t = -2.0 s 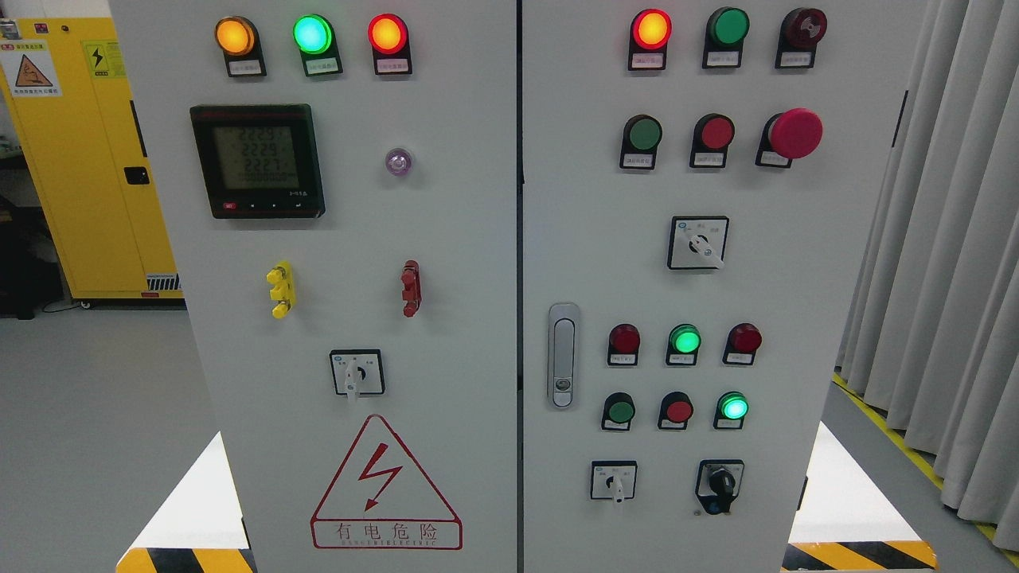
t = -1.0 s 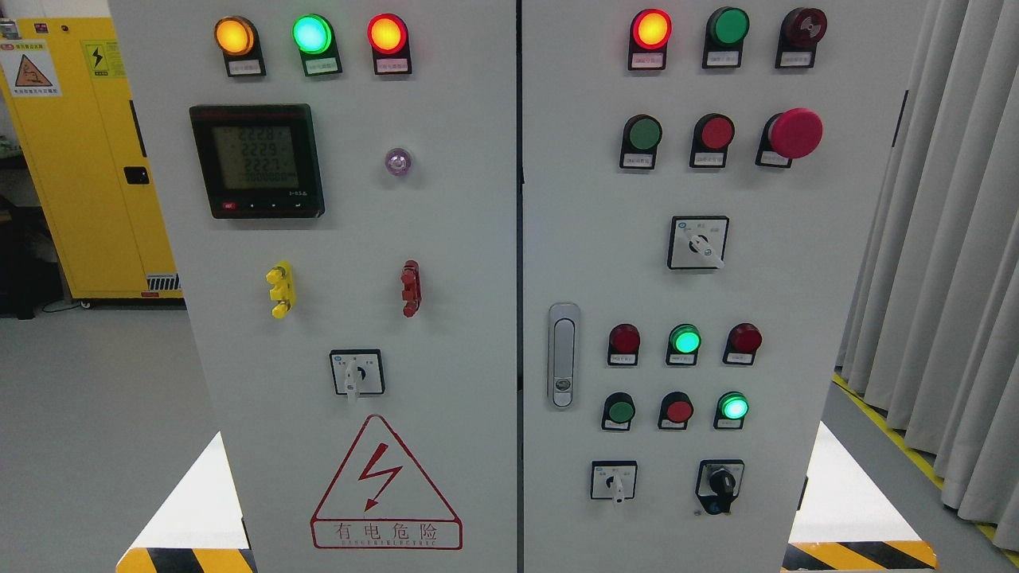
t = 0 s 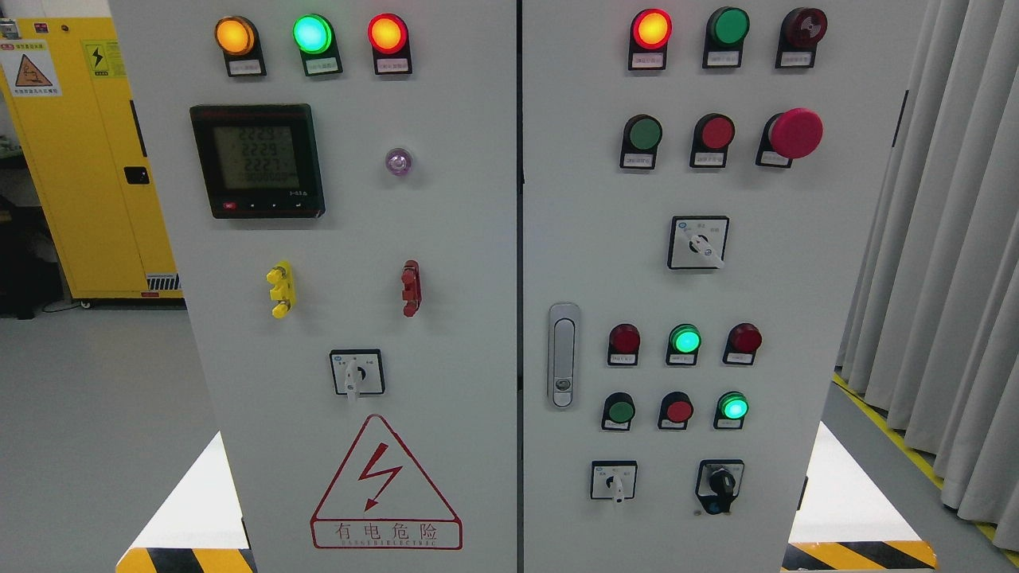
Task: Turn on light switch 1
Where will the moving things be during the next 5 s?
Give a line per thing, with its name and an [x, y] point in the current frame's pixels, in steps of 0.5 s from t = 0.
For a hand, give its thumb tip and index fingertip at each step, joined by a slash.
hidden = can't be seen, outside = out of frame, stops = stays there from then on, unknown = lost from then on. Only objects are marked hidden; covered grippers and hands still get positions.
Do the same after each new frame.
left robot hand: outside outside outside outside [354, 534]/[335, 543] [357, 499]/[340, 509] [358, 464]/[340, 476] [358, 440]/[340, 453] [360, 425]/[342, 438] [363, 410]/[344, 423] [362, 401]/[343, 415]

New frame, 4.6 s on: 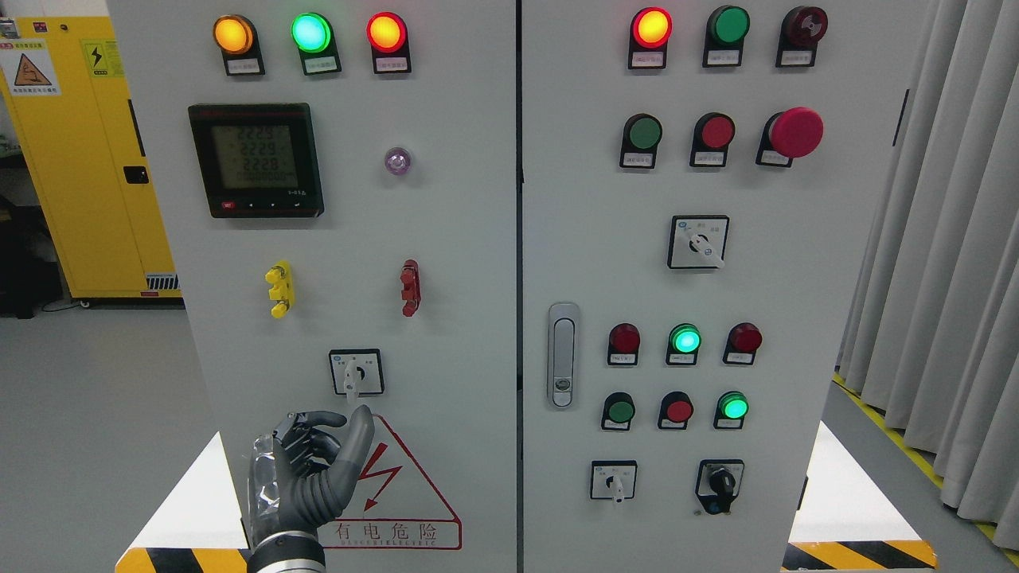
left robot hand: [363, 407]/[344, 420] [362, 399]/[343, 414] [364, 392]/[345, 406] [366, 382]/[346, 398] [365, 378]/[346, 394] [365, 376]/[346, 392] [365, 373]/[346, 390] [365, 371]/[346, 389] stops

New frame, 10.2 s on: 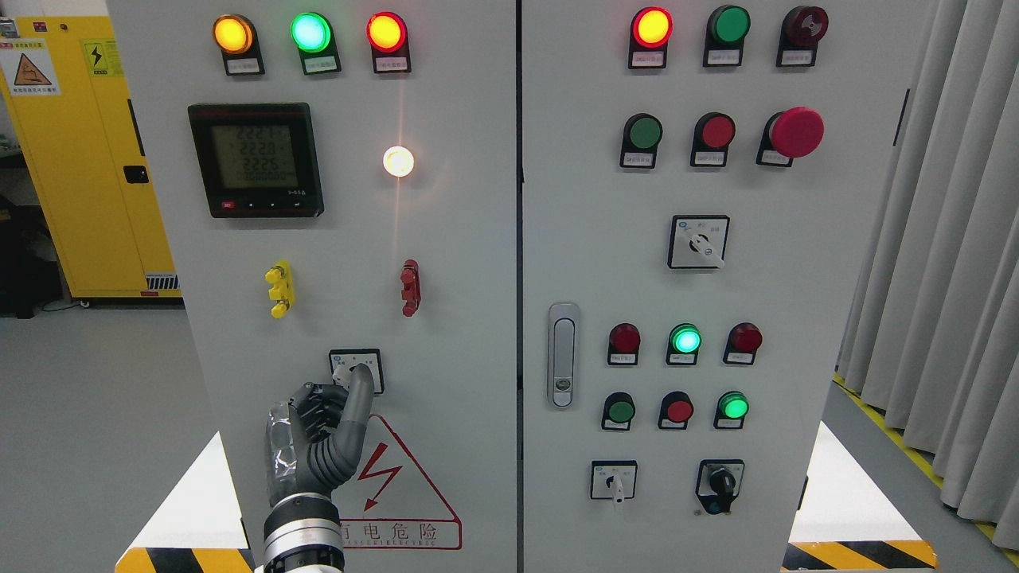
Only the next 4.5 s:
left robot hand: [360, 364]/[347, 393] [350, 408]/[338, 434] [341, 451]/[328, 474] outside outside outside outside outside outside outside

